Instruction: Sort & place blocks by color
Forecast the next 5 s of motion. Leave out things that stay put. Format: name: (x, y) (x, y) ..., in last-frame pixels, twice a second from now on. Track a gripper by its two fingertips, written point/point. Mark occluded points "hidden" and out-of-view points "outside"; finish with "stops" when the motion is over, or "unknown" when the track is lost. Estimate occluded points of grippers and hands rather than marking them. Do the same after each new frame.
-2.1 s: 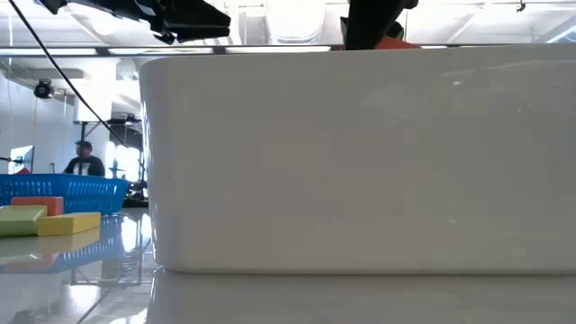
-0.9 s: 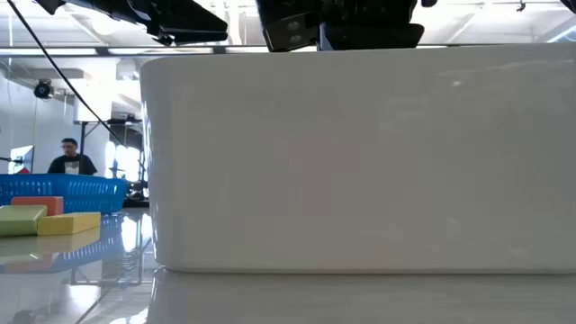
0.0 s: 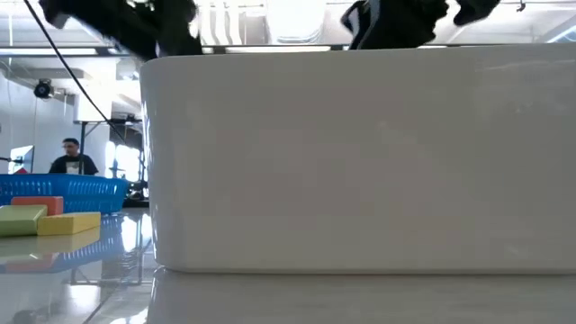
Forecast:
green block: hidden hidden hidden hidden (111, 139) (76, 160) hidden hidden hidden hidden hidden
left gripper: (203, 81)/(199, 92) (196, 164)/(180, 166) (194, 193)/(179, 193) (197, 183)/(182, 181) (149, 153)/(136, 151) (82, 168)/(68, 163) (76, 174)/(58, 167) (95, 156)/(77, 156) (148, 123)/(128, 128) (149, 137)/(116, 137) (97, 170)/(58, 174)

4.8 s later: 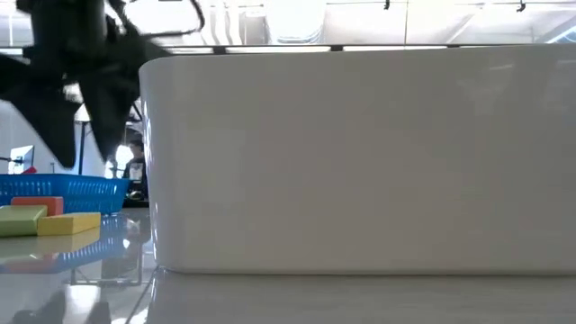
red rectangular block: (37, 210) (37, 210) (36, 210) (33, 201) (78, 136) (233, 8) (275, 1) hidden hidden hidden hidden
left gripper: (106, 162)/(69, 167) (82, 181)/(41, 183) (61, 200)/(18, 199) (57, 205)/(22, 202) (99, 136)/(72, 130) (228, 5)/(209, 4) outside outside outside outside outside

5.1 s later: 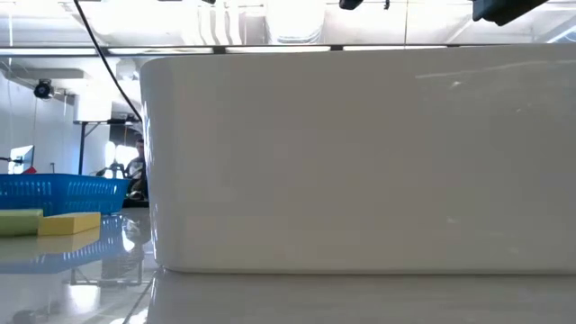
red rectangular block: hidden (311, 6) (362, 38) hidden hidden hidden hidden hidden hidden hidden hidden
left gripper: outside (258, 0)/(248, 0) (231, 19)/(225, 22) (218, 29)/(215, 34) (217, 31)/(214, 37) (217, 31)/(214, 37) (219, 31)/(216, 39) (225, 31)/(221, 45) (230, 54)/(221, 69) (234, 113)/(213, 119) (239, 162)/(211, 162)
right gripper: outside outside (356, 43)/(378, 50) (348, 78)/(369, 83) (337, 141)/(357, 143) (329, 182)/(352, 182) (318, 145)/(344, 146) (308, 64)/(326, 64) (301, 14)/(315, 15) outside outside

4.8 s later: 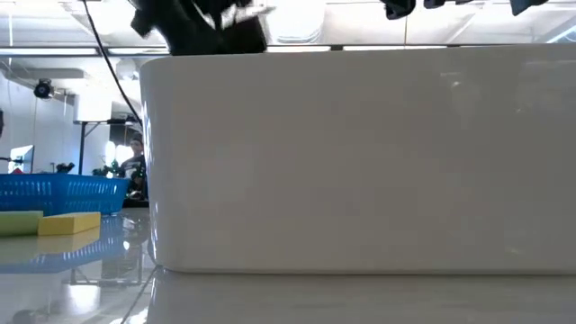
left gripper: (236, 148)/(209, 149) (243, 182)/(214, 182) (238, 206)/(214, 204) (232, 206)/(216, 204) (206, 167)/(191, 165) (166, 154)/(150, 149) (119, 164)/(103, 155) (73, 175)/(57, 160) (95, 167)/(74, 158) (162, 140)/(150, 137) (237, 48)/(231, 52)
right gripper: outside outside outside outside outside outside outside outside outside (368, 0)/(378, 0) (373, 76)/(392, 81)

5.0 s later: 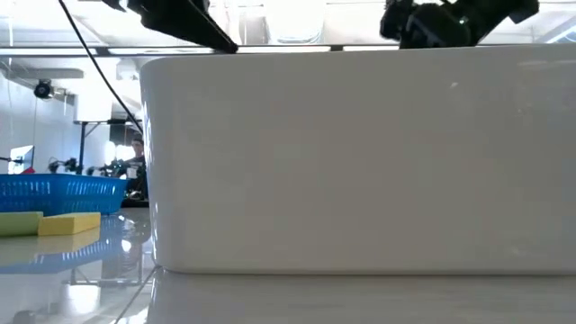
left gripper: (237, 48)/(231, 52) (230, 43)/(222, 50) (214, 28)/(210, 33) (208, 32)/(203, 38) (209, 31)/(204, 37) (209, 31)/(204, 37) (209, 31)/(204, 37) (209, 31)/(204, 37) (209, 31)/(204, 37) (209, 31)/(204, 37) (207, 35)/(202, 41)
right gripper: (373, 76)/(392, 81) (333, 135)/(358, 140) (342, 171)/(369, 175) (347, 178)/(374, 180) (347, 187)/(374, 189) (351, 195)/(367, 197) (374, 168)/(391, 170) (434, 157)/(453, 157) (496, 178)/(516, 178) (501, 191)/(531, 191) (470, 187)/(505, 187)

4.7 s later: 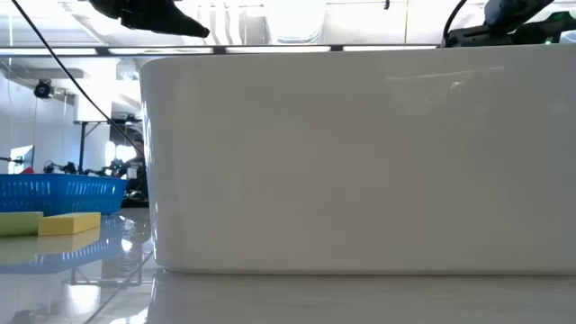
left gripper: (209, 31)/(204, 37) (206, 38)/(201, 44) (203, 44)/(197, 51) (202, 47)/(195, 54) (203, 43)/(198, 49) (205, 39)/(202, 46) (200, 50)/(194, 63) (136, 90)/(130, 107) (68, 145)/(69, 147) (18, 200)/(22, 184) (12, 236)/(15, 225)
right gripper: (497, 196)/(533, 196) (453, 181)/(487, 181) (409, 166)/(441, 166) (383, 168)/(415, 168) (369, 192)/(399, 192) (364, 211)/(388, 211) (383, 194)/(401, 194) (390, 156)/(408, 158) (375, 145)/(393, 148) (364, 140)/(383, 144) (362, 141)/(380, 146)

